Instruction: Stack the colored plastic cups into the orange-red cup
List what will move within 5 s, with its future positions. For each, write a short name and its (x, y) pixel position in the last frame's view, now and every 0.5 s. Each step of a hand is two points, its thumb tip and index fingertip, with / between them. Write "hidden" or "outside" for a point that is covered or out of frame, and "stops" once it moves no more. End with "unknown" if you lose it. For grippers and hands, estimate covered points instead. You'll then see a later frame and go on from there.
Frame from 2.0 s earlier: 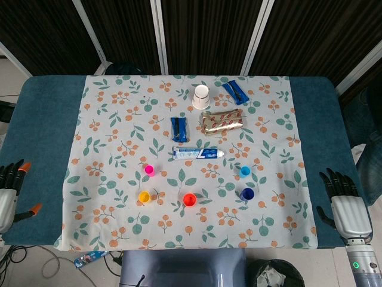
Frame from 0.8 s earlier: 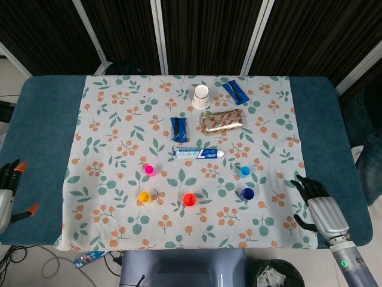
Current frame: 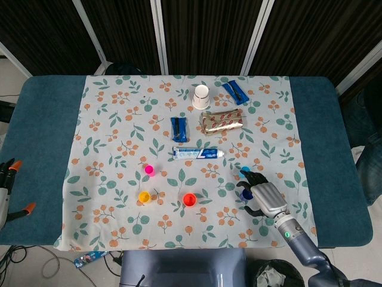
dark blue plastic cup: (247, 194) (247, 194) (247, 194) (247, 195) (235, 192) (205, 198) (192, 199) (189, 199) stops
left robot hand: (35, 203)/(20, 161) (33, 203)/(19, 161) (34, 203)/(20, 161) (34, 204)/(20, 161) (33, 204)/(18, 161) (32, 203)/(17, 161) (31, 203)/(16, 161) (30, 202)/(15, 160) (30, 202)/(14, 160) (30, 203)/(15, 160) (43, 205)/(32, 162)
right robot hand: (245, 207)/(237, 185) (248, 203)/(241, 185) (250, 202)/(245, 186) (249, 202)/(245, 188) (238, 199)/(233, 185) (209, 204)/(202, 191) (197, 206)/(190, 192) (193, 205)/(186, 191) (200, 202)/(192, 184) (222, 193)/(211, 164) (281, 203)/(279, 170)

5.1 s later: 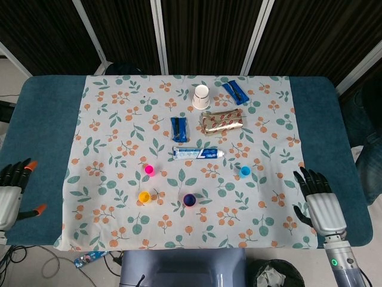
yellow plastic cup: (144, 197) (144, 197) (144, 197) (144, 197) (144, 197) (144, 197) (145, 197) (154, 195) (174, 196) (189, 200) (190, 201)
left robot hand: (46, 205)/(36, 162) (102, 208)/(118, 170) (131, 212)/(149, 183) (141, 210)/(157, 187) (140, 207)/(154, 187) (141, 205)/(152, 188) (141, 203)/(151, 188) (150, 202)/(161, 187) (168, 203)/(180, 188) (182, 207)/(195, 192) (184, 208)/(197, 193)
right robot hand: (295, 206)/(295, 172) (306, 210)/(308, 176) (308, 209)/(312, 175) (309, 208)/(314, 174) stops

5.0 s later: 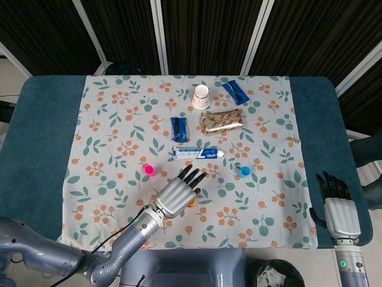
light blue plastic cup: (245, 172) (245, 172) (245, 172) (245, 172) (245, 172) (245, 172) (245, 172) (245, 172) (241, 174) (230, 182) (218, 192)
left robot hand: (184, 207)/(198, 193) (178, 205)/(194, 182) (147, 186)/(165, 148) (85, 183)/(90, 142) (62, 192)/(60, 152) (59, 194)/(54, 154) (57, 192)/(52, 153) (55, 192)/(48, 152) stops
right robot hand: (311, 209)/(316, 175) (312, 209)/(318, 175) (307, 207)/(311, 173) (271, 193)/(266, 159) (252, 186)/(245, 161) (248, 181)/(243, 163) (248, 179)/(245, 166) (247, 178)/(244, 165) (243, 180)/(240, 167) (233, 189)/(228, 175) (222, 199)/(216, 185)

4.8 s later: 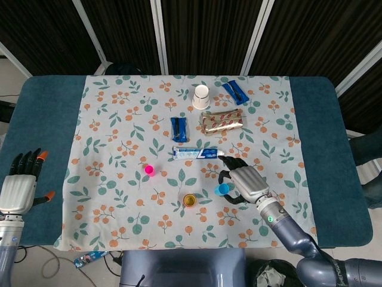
light blue plastic cup: (222, 190) (209, 197) (202, 197) (197, 198) (193, 198) (192, 199) stops
left robot hand: (54, 192)/(47, 152) (53, 192)/(46, 151) (53, 192)/(45, 151) (52, 191)/(44, 151) (52, 191)/(43, 151) (51, 191)/(43, 151) (51, 191)/(42, 151) (55, 190)/(48, 149) (87, 189)/(92, 147) (120, 183)/(131, 149) (138, 180)/(146, 155)
right robot hand: (226, 196)/(220, 182) (214, 203)/(208, 190) (207, 203)/(200, 190) (200, 204)/(194, 191) (197, 204)/(191, 191) (198, 204)/(191, 188) (207, 200)/(195, 174) (257, 192)/(248, 160) (296, 207)/(293, 175) (298, 213)/(296, 182) (298, 213)/(295, 182)

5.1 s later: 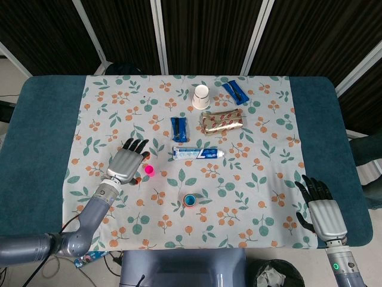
pink plastic cup: (149, 170) (149, 170) (149, 171) (149, 171) (149, 171) (151, 171) (165, 177) (181, 190) (188, 199) stops
left robot hand: (140, 180)/(149, 156) (143, 178)/(150, 159) (146, 179)/(153, 161) (148, 178)/(155, 163) (146, 177)/(152, 162) (148, 177)/(154, 163) (162, 182)/(170, 168) (176, 197)/(187, 182) (183, 205)/(195, 190) (185, 208)/(199, 190) (181, 205)/(200, 177)
right robot hand: (298, 213)/(295, 182) (298, 212)/(297, 181) (300, 212)/(299, 181) (300, 211)/(300, 180) (301, 210)/(301, 180) (301, 210)/(302, 179) (303, 209)/(304, 178) (305, 209)/(307, 178) stops

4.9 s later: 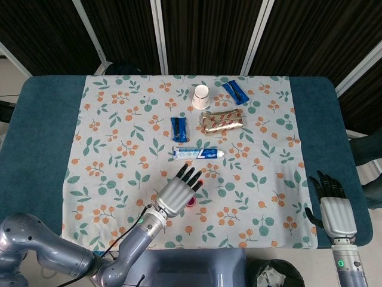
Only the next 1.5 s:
left robot hand: (183, 209)/(202, 182) (175, 188)/(193, 157) (101, 182)/(103, 144) (53, 193)/(39, 155)
right robot hand: (306, 208)/(309, 177) (306, 209)/(308, 178) (300, 209)/(300, 178) (297, 212)/(294, 181)

